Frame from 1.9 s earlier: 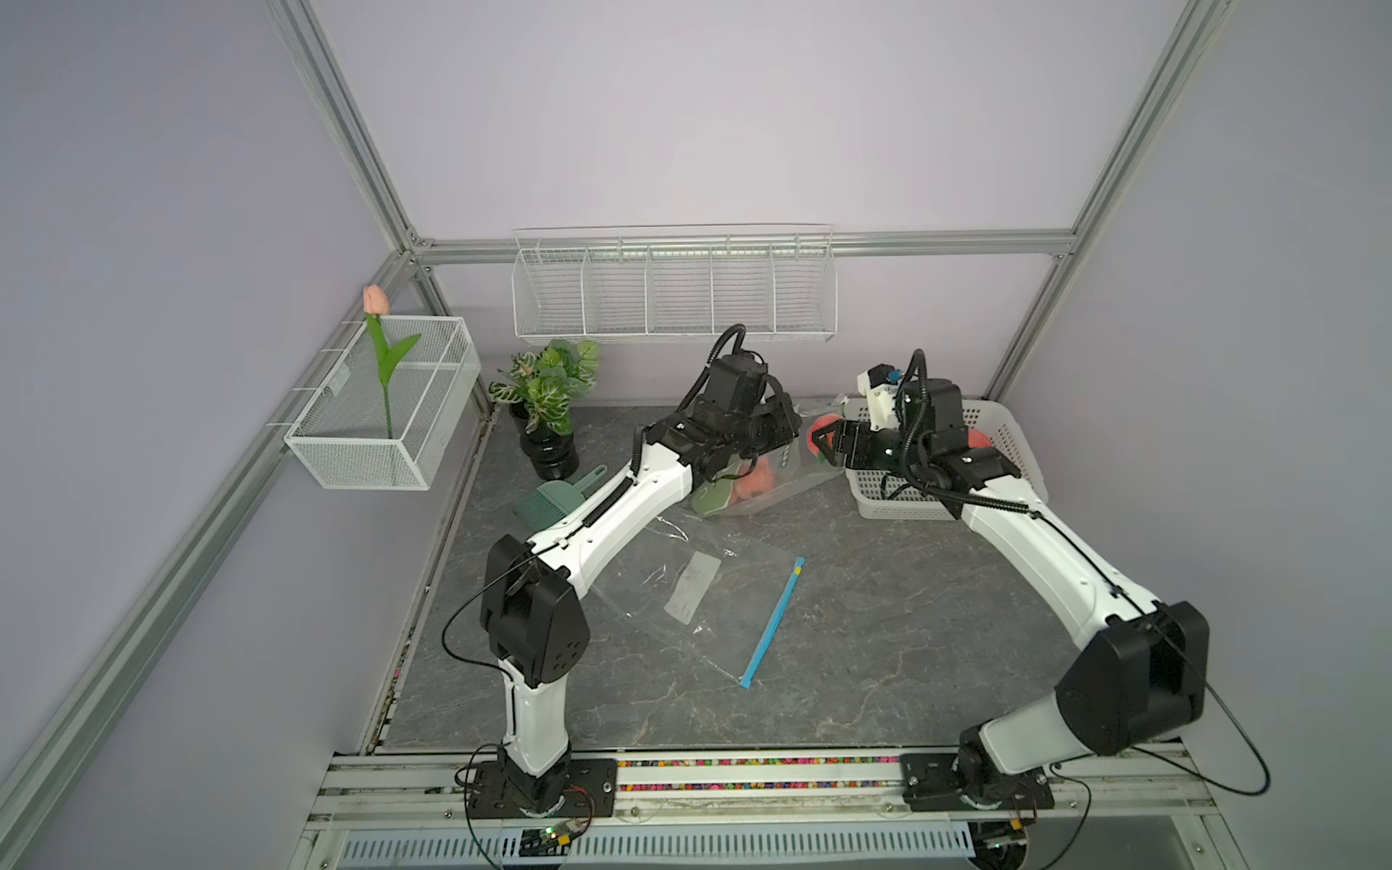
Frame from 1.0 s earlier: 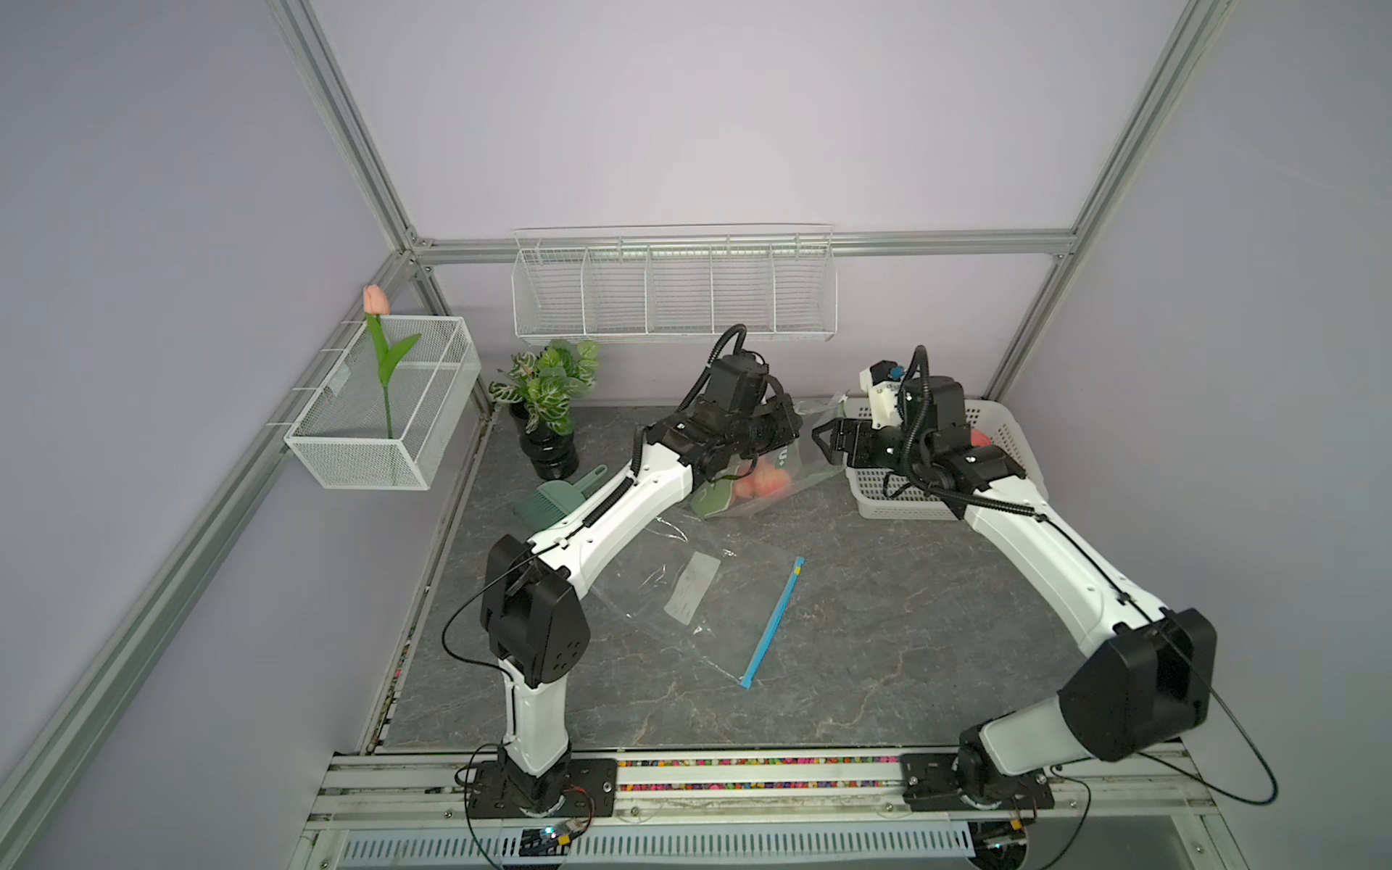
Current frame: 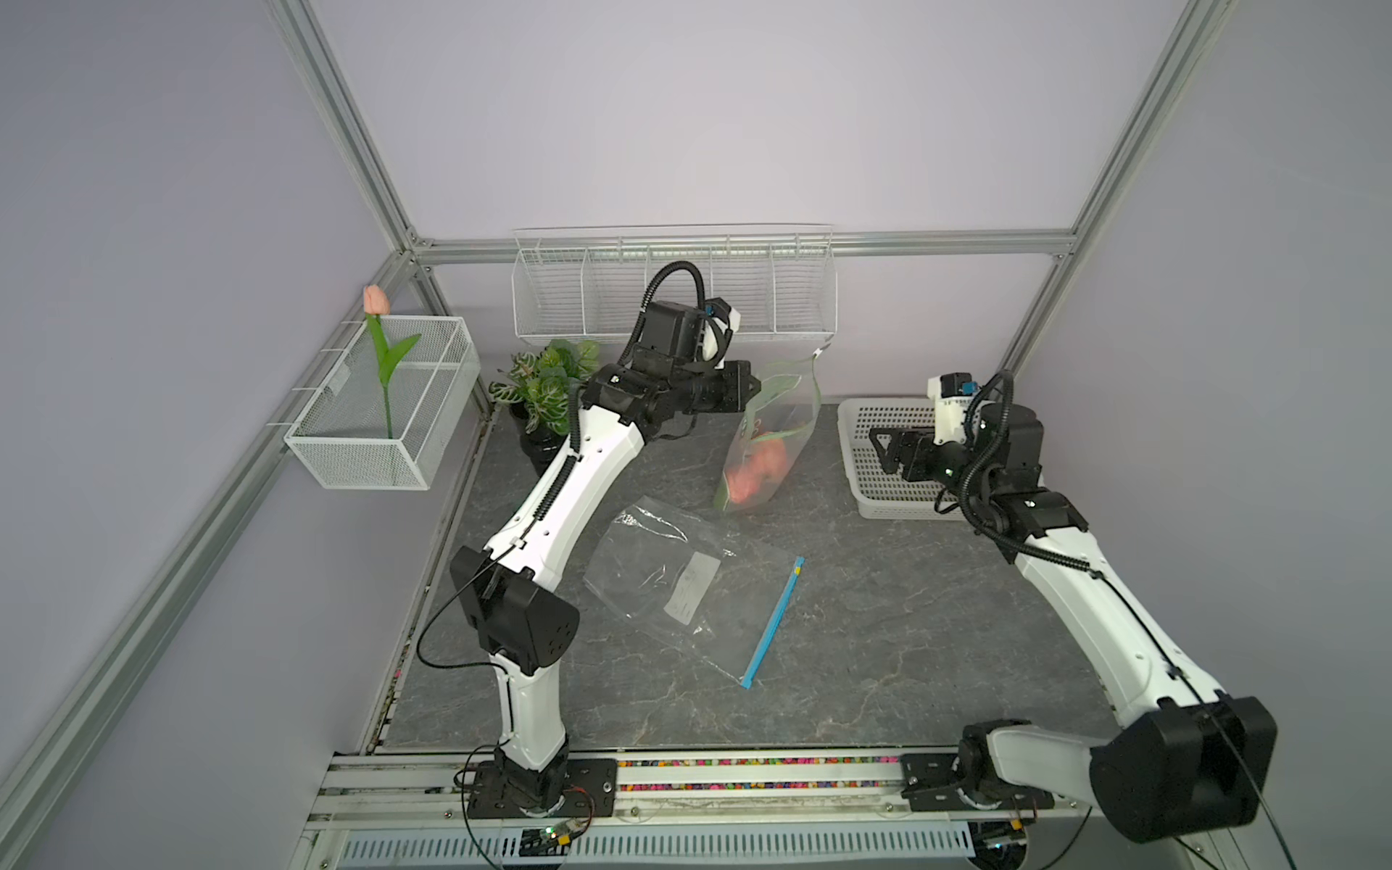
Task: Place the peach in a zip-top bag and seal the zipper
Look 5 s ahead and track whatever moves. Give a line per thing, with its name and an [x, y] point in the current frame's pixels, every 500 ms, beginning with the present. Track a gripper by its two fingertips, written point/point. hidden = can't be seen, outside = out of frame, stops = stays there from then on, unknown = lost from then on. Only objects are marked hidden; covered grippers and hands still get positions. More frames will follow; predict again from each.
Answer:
green-printed zip-top bag: [768, 439] [731, 448] [743, 466] [753, 478] [753, 478] [751, 478] [750, 479] [745, 485] [742, 490] stops
pink peach: [768, 461] [724, 474] [739, 495] [750, 511] [749, 512] [747, 513] [746, 514] [749, 517] [753, 520] stops
pink peach: [742, 485] [694, 489] [708, 504] [718, 515] [717, 515] [714, 515] [713, 516] [712, 518] [714, 523] stops
yellow-red peach: [768, 450] [729, 457] [747, 479] [761, 496] [761, 497] [759, 498] [757, 498] [765, 505] [773, 509] stops
robot's left gripper: [759, 387]/[759, 387] [734, 403]/[734, 403] [740, 434]/[740, 434] [741, 436]/[742, 436] [742, 435]/[743, 435] [742, 434]/[743, 434] [742, 434]/[743, 434] [758, 417]/[782, 436] [789, 409]/[810, 438] [802, 423]/[815, 445] [811, 439]/[816, 448]
robot's right gripper: [870, 432]/[910, 431] [846, 445]/[879, 422] [830, 453]/[846, 428] [821, 439]/[830, 417] [811, 446]/[813, 437] [811, 452]/[815, 438] stops

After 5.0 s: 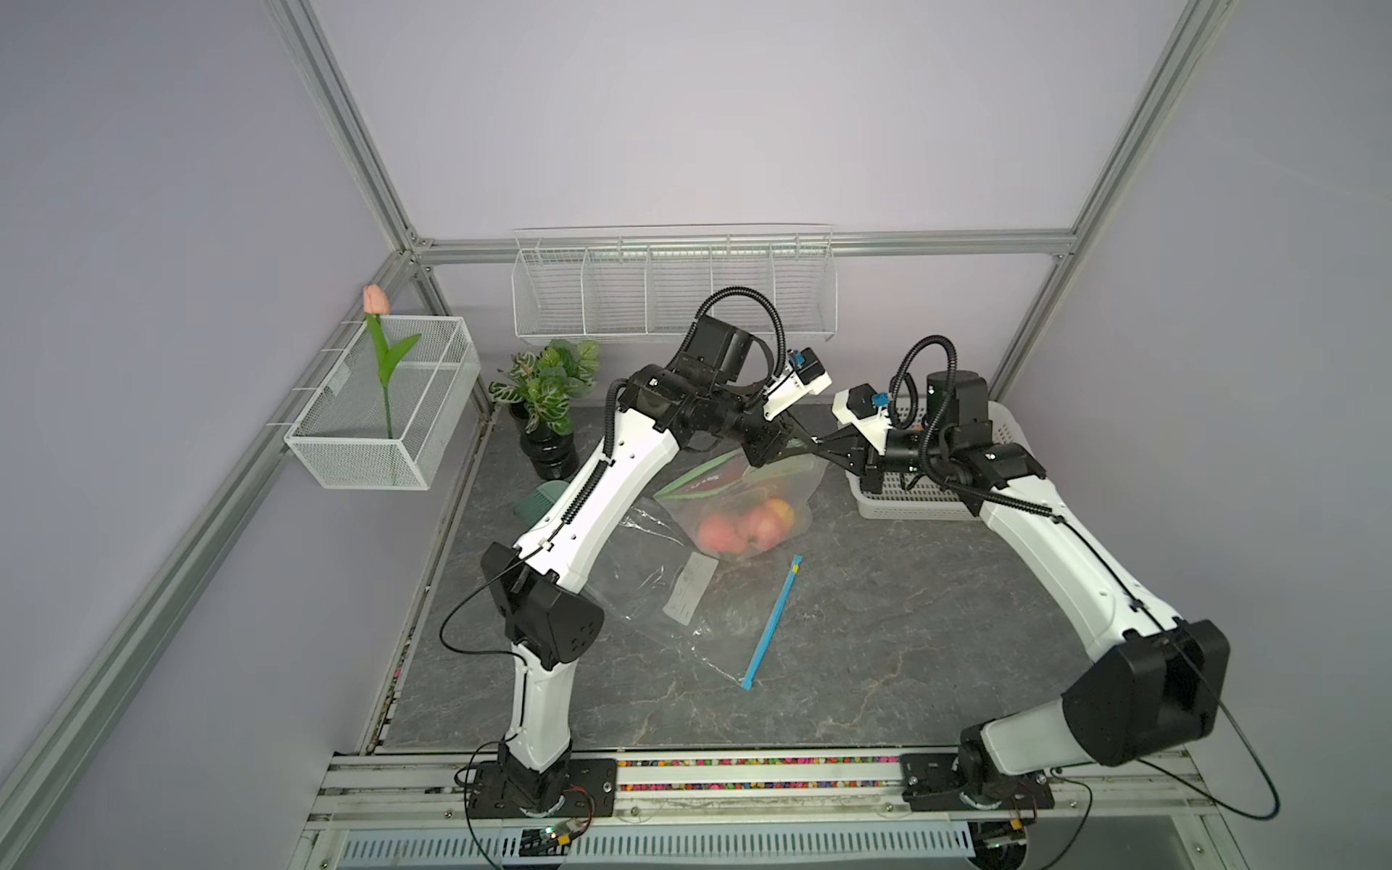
green-printed zip-top bag: [739, 498] [741, 500] [746, 499] [752, 498] [757, 498] [764, 497] [771, 494] [777, 493] stops
pink peach: [757, 529] [757, 529] [762, 530] [769, 532] [772, 533] [778, 532] [786, 529] [791, 528] stops
pink peach: [718, 533] [716, 533] [721, 534] [726, 536] [728, 538] [734, 539] [740, 537] [746, 537] stops
robot's left gripper: [810, 438]/[816, 449] [812, 441]/[814, 445] [813, 437]/[815, 440] [809, 430]/[811, 434] [799, 432]/[802, 436] [786, 434]/[789, 437] [778, 439]/[781, 442] [769, 444]/[773, 447] [753, 454]/[756, 457] [740, 461]/[743, 464] [730, 465]/[734, 468]
robot's right gripper: [809, 450]/[809, 447] [810, 449]/[810, 447] [815, 443]/[816, 441] [822, 434]/[823, 433] [829, 432]/[831, 430] [842, 427]/[843, 426] [850, 426]/[852, 425] [859, 421]/[860, 420] stops

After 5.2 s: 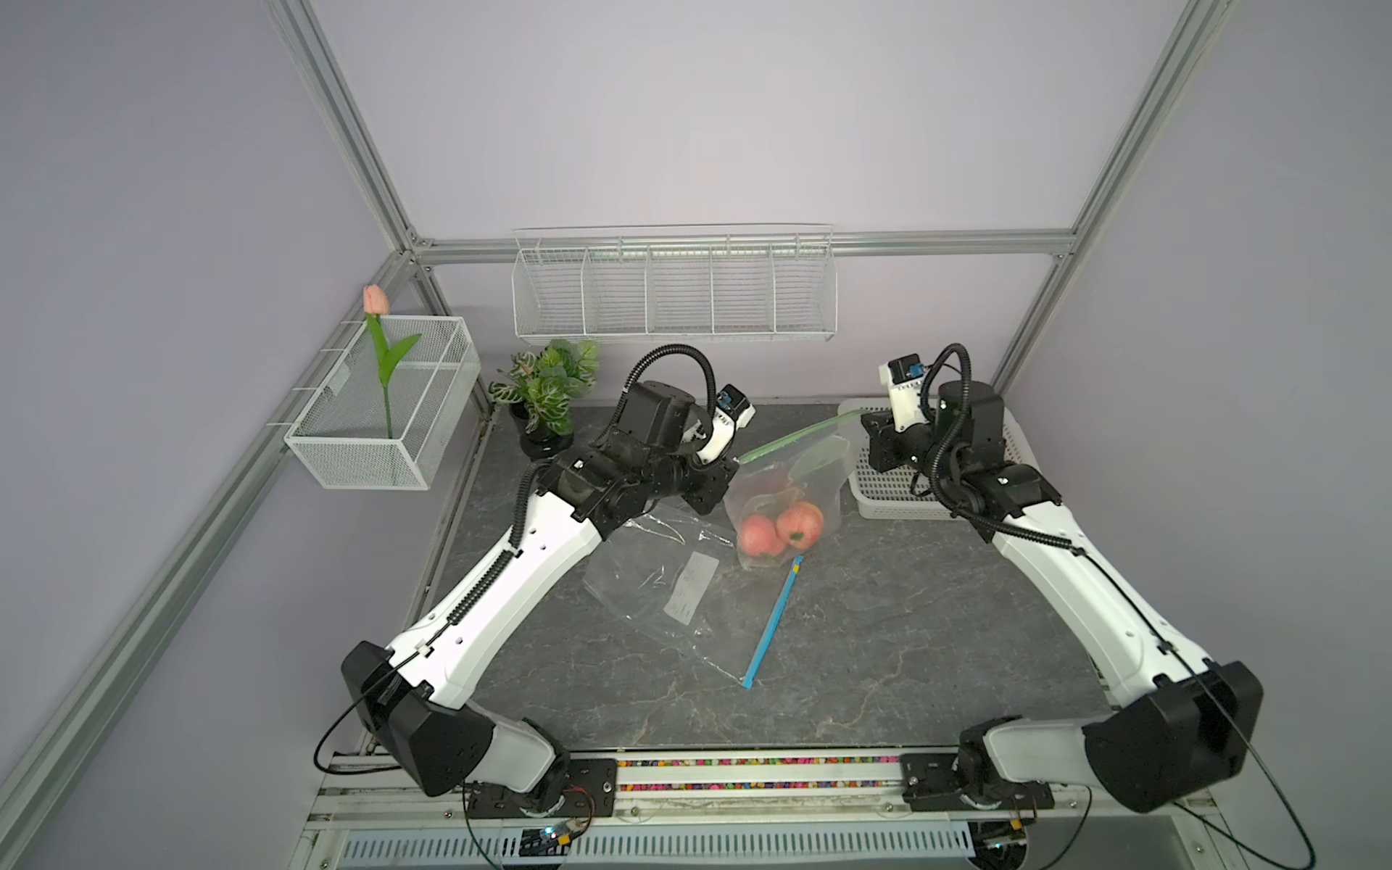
green-printed zip-top bag: [787, 489] [787, 487] [783, 489] [779, 481] [775, 472] [762, 463] [721, 450] [723, 443] [753, 451] [746, 453] [713, 456]
pink peach: [800, 524] [800, 522] [798, 524] [797, 513] [795, 502] [782, 489] [734, 471] [734, 468] [748, 471] [711, 451] [666, 457]
pink peach: [757, 535] [759, 533] [757, 533] [756, 528] [755, 524] [748, 517] [722, 503] [735, 490] [763, 491] [754, 486] [684, 482]
yellow-red peach: [776, 542] [779, 537] [809, 518] [797, 517] [786, 516] [776, 515] hidden hidden hidden hidden hidden
robot's left gripper: [729, 465]/[733, 468] [725, 460]/[733, 467] [743, 414]/[763, 431] [771, 428]/[789, 445] [785, 445]/[785, 445] [755, 412]/[756, 412] [696, 415]/[697, 415] [724, 410]/[724, 410] [781, 426]/[782, 426] [806, 445]/[806, 445] [748, 462]/[748, 462]
robot's right gripper: [864, 418]/[866, 417] [861, 415]/[863, 414] [857, 419]/[858, 418] [855, 419]/[857, 418] [846, 423]/[866, 412] [849, 426]/[893, 402] [848, 431]/[892, 408] [855, 440]/[899, 416] [863, 446]/[909, 423] stops

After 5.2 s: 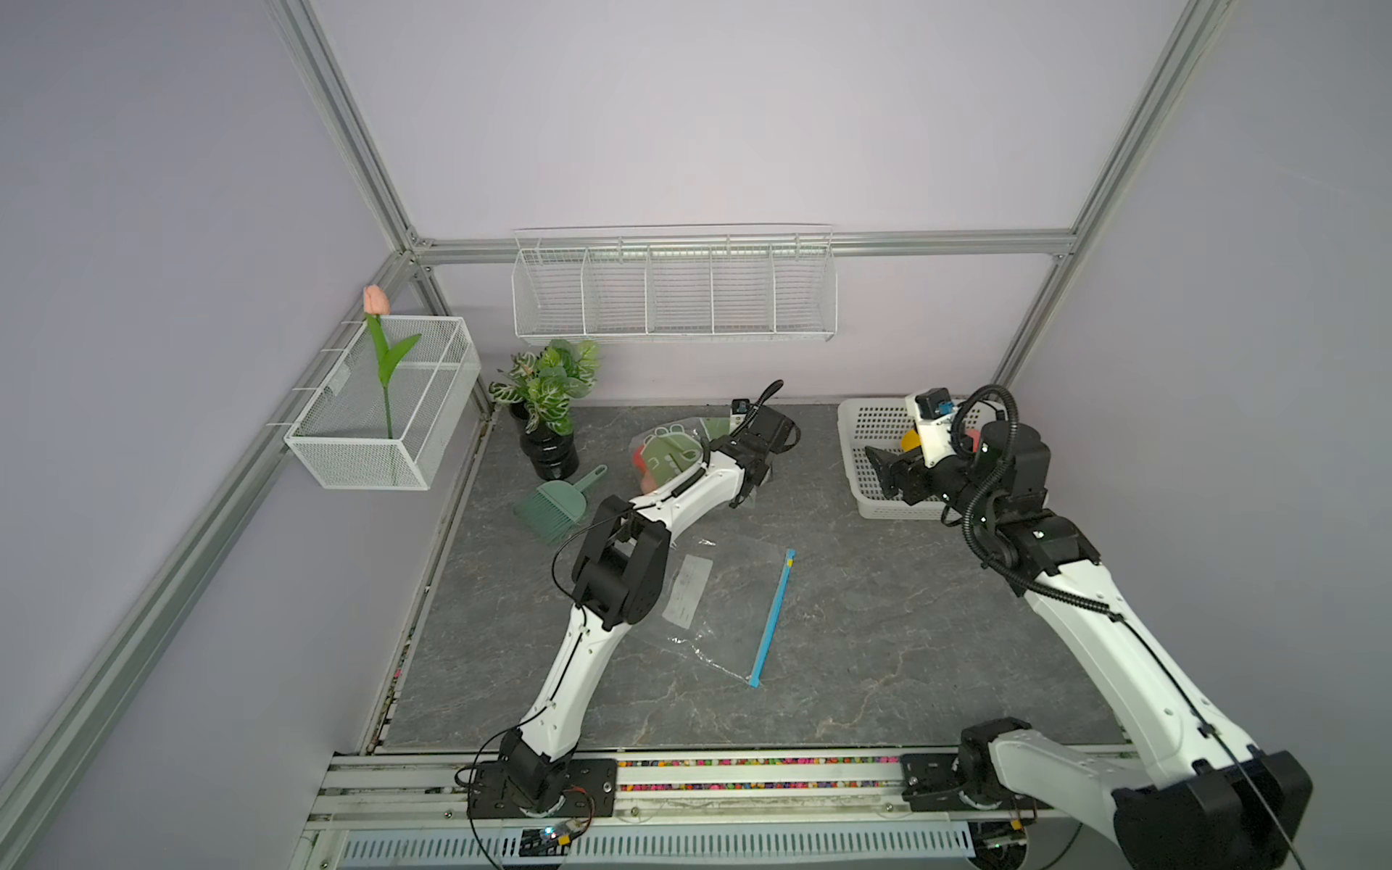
green-printed zip-top bag: [700, 457] [731, 461] stops
pink peach: [648, 459] [672, 452] stops
robot's left gripper: [741, 462]/[741, 462] [797, 459]/[798, 459] [786, 461]/[821, 470] [738, 474]/[778, 490] [711, 544]/[749, 560] [732, 586]/[769, 608] [761, 592]/[794, 616] [764, 586]/[790, 603] [760, 593]/[781, 607] [768, 600]/[772, 602] [763, 589]/[763, 589]
robot's right gripper: [867, 449]/[914, 427] [866, 457]/[912, 435] [867, 460]/[913, 439] [874, 474]/[920, 455] [880, 520]/[926, 505] [880, 536]/[926, 524] stops

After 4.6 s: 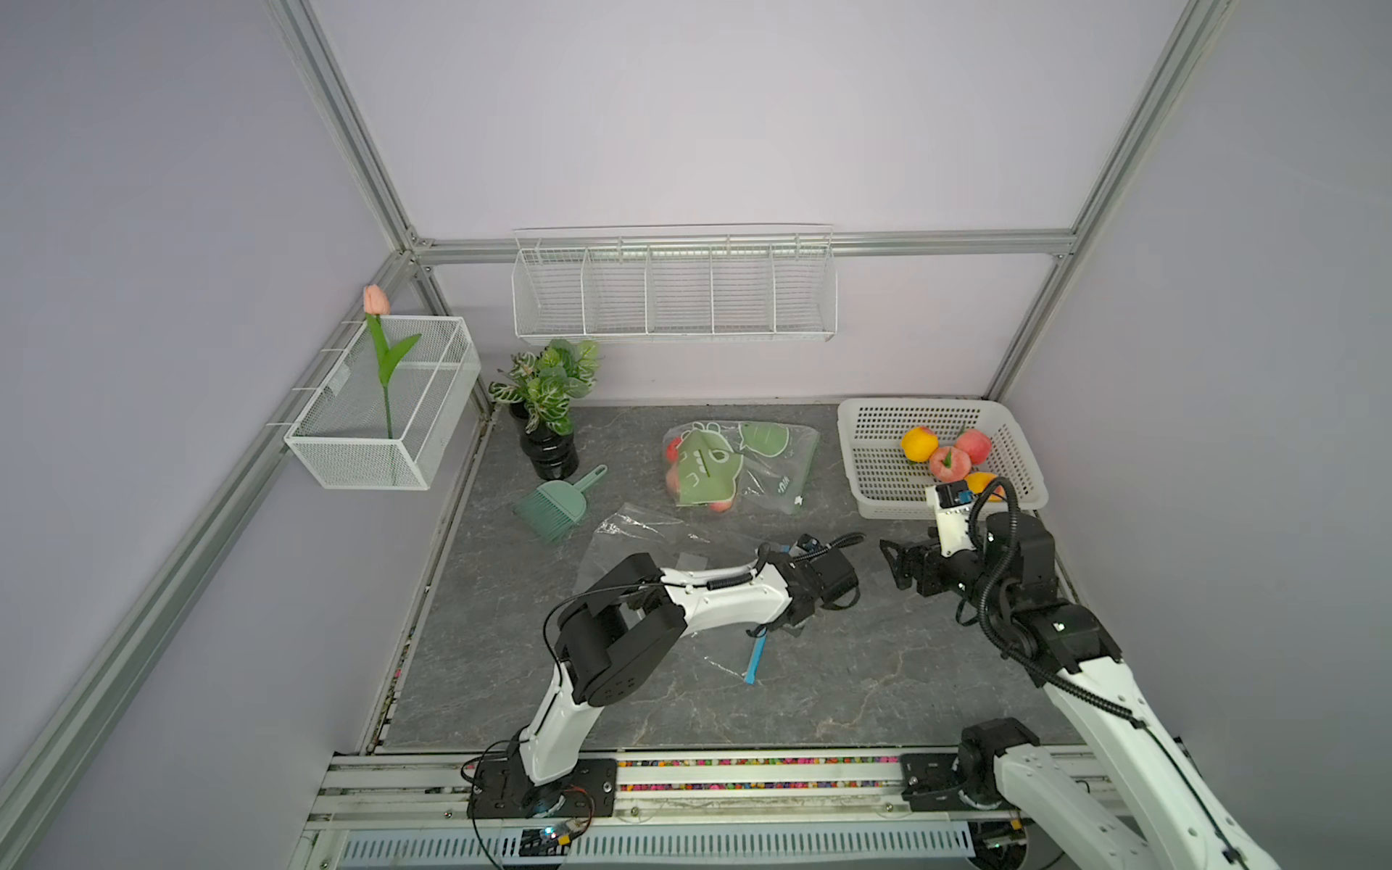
clear bag with blue zipper: [683, 589] [686, 583] [689, 576] [691, 572] [692, 572] [694, 572] [696, 572] [696, 570] [695, 567] [693, 562] [702, 553]
robot's left gripper: [770, 600]/[770, 600] [762, 574]/[763, 574] [759, 552]/[760, 552] [761, 548]/[762, 548] [756, 544]/[757, 544] [755, 546]/[756, 546] [761, 546]/[762, 546] [753, 543]/[753, 543] [733, 537]/[734, 537] [747, 531]/[747, 531] [737, 517]/[738, 517]
robot's right gripper: [882, 543]/[928, 532] [872, 545]/[915, 534] [807, 554]/[837, 544] [769, 545]/[795, 535] [765, 541]/[792, 531] [766, 536]/[783, 529] [762, 538]/[772, 534] [758, 534]/[760, 533] [774, 531]/[778, 529] [750, 540]/[768, 529] [760, 547]/[784, 534]

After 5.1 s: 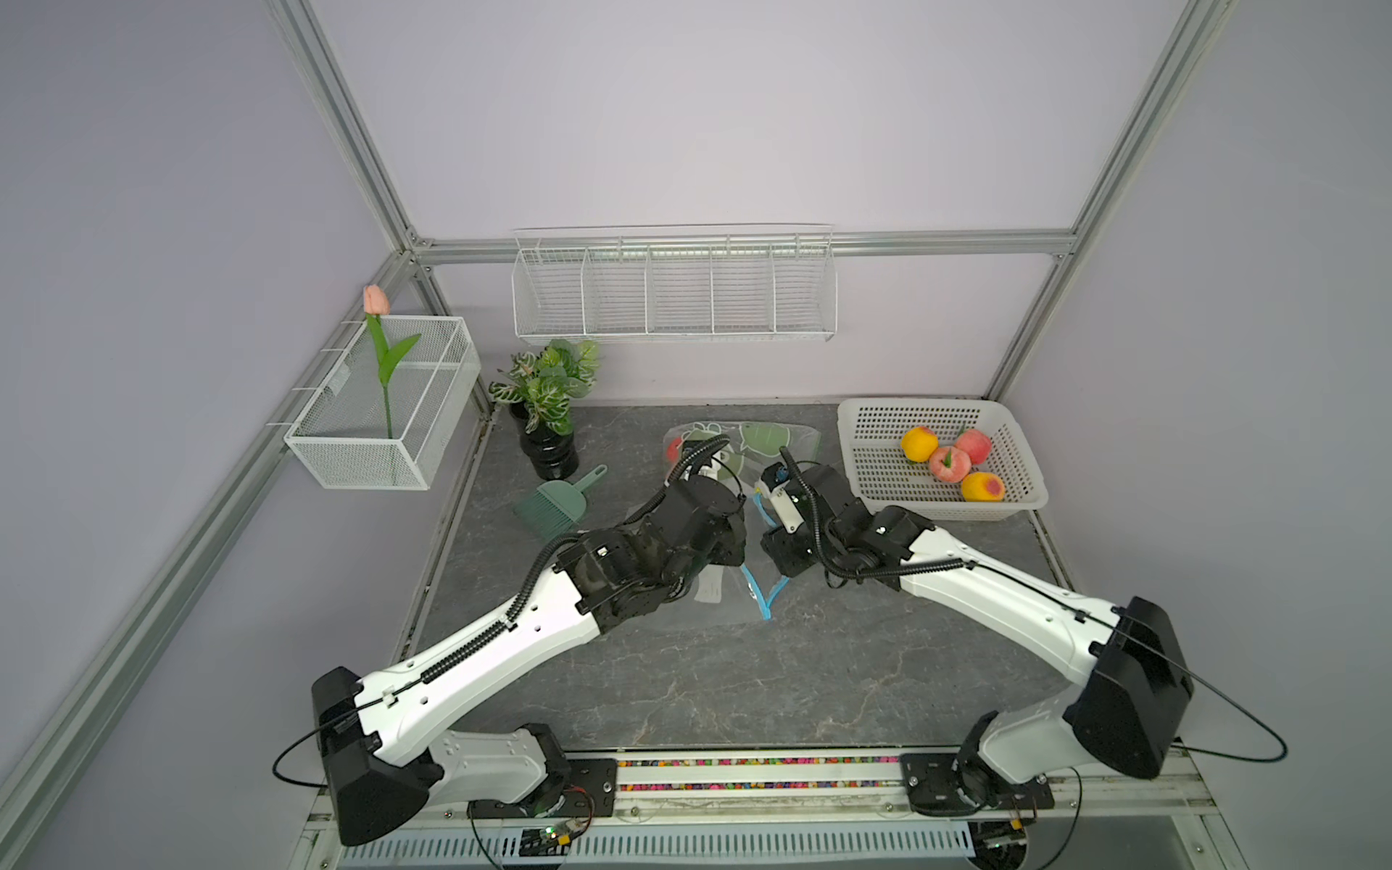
yellow-red peach: [981, 487] [981, 487] [981, 487] [981, 487] [981, 487] [981, 487] [981, 487] [981, 487] [979, 487] [975, 487] [942, 461]
robot's right gripper: [764, 545]/[788, 531] [765, 549]/[790, 532] [767, 550]/[791, 532] [763, 544]/[795, 523] [813, 494]/[852, 481] [907, 454]/[951, 456] [959, 467]/[1003, 475] [963, 474]/[1006, 483] [964, 476]/[1003, 484] [964, 477]/[994, 485] [959, 443]/[987, 453]

